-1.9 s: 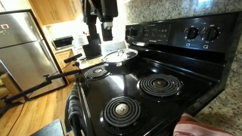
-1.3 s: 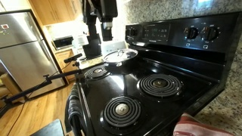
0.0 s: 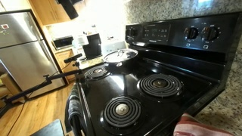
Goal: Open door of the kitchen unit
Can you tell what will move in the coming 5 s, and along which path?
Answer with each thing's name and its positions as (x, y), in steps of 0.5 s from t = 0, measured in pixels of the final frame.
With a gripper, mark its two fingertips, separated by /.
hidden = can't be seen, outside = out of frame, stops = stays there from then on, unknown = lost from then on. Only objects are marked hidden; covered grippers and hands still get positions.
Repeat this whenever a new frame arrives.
black two-finger gripper: (74, 18)/(79, 2) (82, 18)/(86, 3) (90, 17)/(93, 4) (97, 17)/(100, 5) outside outside outside outside outside outside outside

